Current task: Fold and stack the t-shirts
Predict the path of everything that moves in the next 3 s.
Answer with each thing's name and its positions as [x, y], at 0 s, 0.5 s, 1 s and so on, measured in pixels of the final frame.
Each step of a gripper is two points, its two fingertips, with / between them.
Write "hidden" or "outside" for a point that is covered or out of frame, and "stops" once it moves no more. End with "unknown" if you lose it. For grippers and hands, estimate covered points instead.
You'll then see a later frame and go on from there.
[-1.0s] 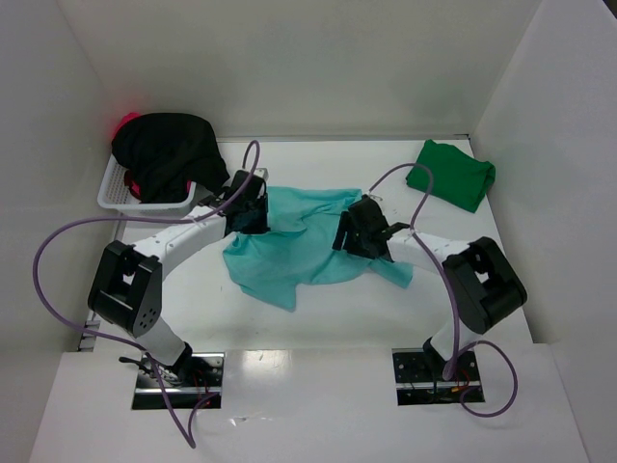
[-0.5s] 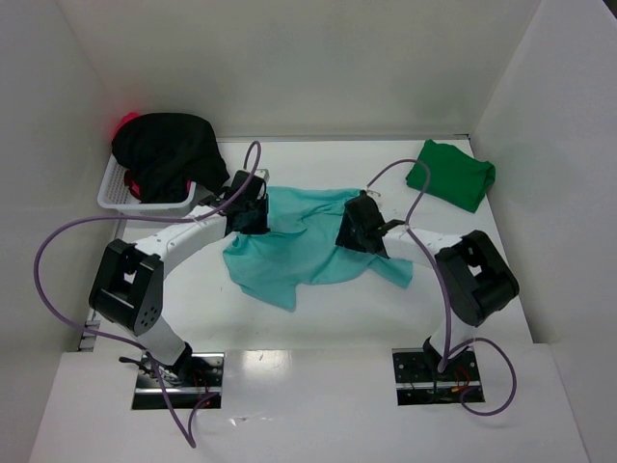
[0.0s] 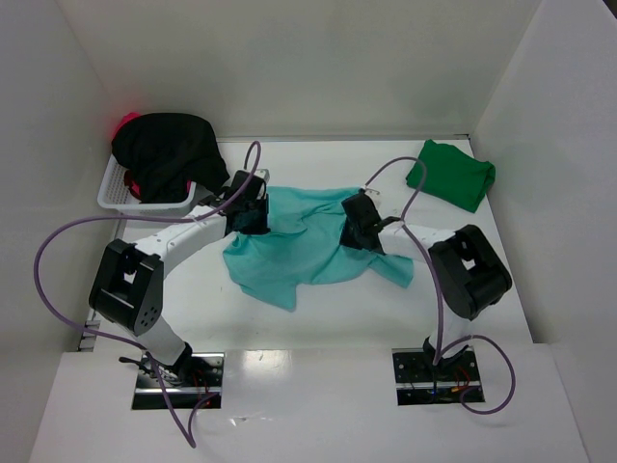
teal t-shirt: [308, 243] [320, 237] [312, 207] [296, 233] [305, 269] [320, 267] [323, 254]
robot's left gripper: [266, 230]/[266, 230] [248, 201]/[248, 201] [183, 150]/[183, 150] [76, 177]/[76, 177] [206, 141]/[206, 141] [248, 172]/[248, 172] [245, 168]/[245, 168]
robot's right gripper: [345, 240]/[345, 240] [379, 182]/[379, 182] [422, 153]/[422, 153] [477, 198]/[477, 198] [397, 196]/[397, 196] [404, 212]/[404, 212] [402, 187]/[402, 187]

